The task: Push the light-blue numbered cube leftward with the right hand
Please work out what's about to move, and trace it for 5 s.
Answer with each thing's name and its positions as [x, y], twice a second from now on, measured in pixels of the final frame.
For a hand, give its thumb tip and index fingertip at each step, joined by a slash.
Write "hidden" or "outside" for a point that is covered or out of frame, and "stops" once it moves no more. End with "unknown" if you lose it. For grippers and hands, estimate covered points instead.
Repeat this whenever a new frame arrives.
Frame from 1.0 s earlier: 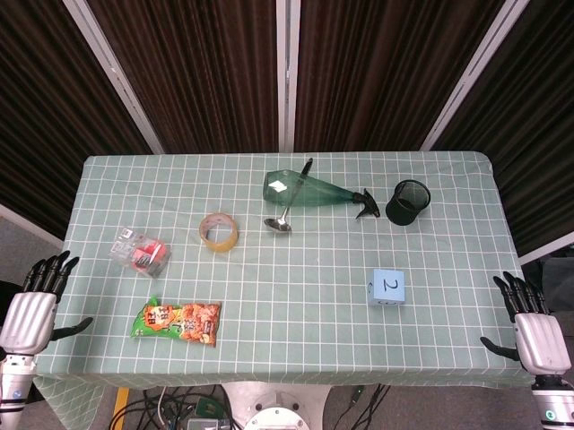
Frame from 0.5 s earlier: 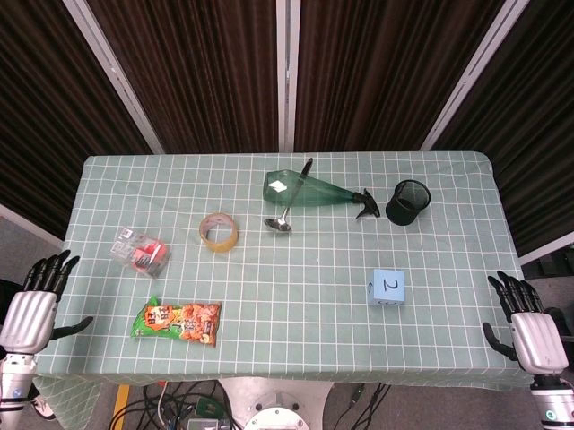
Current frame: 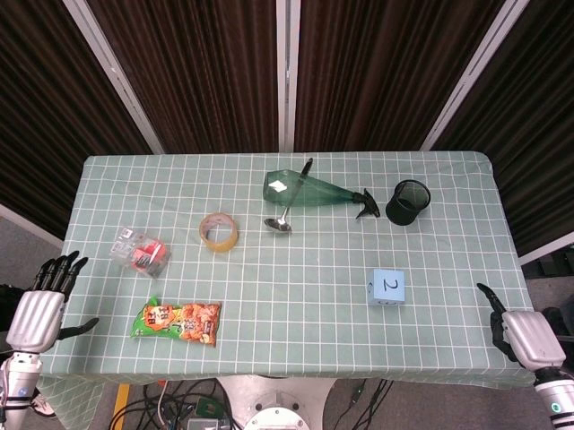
light-blue numbered cube: [387, 287] [387, 287] [385, 286] [379, 285] [367, 285] [360, 291] [352, 296] [348, 301] [355, 307] stops
left robot hand: [98, 320]/[87, 259] [98, 321]/[88, 260] [96, 321]/[85, 260] [95, 321]/[85, 260] [93, 321]/[82, 261] stops
right robot hand: [493, 314]/[478, 285] [455, 317]/[434, 294] [430, 301]/[409, 279] [412, 291]/[392, 270] [395, 287]/[373, 267] [379, 288]/[354, 272] [365, 292]/[338, 279] [354, 303]/[329, 294] [358, 314]/[337, 314] [365, 305]/[340, 299] [476, 274]/[457, 254]

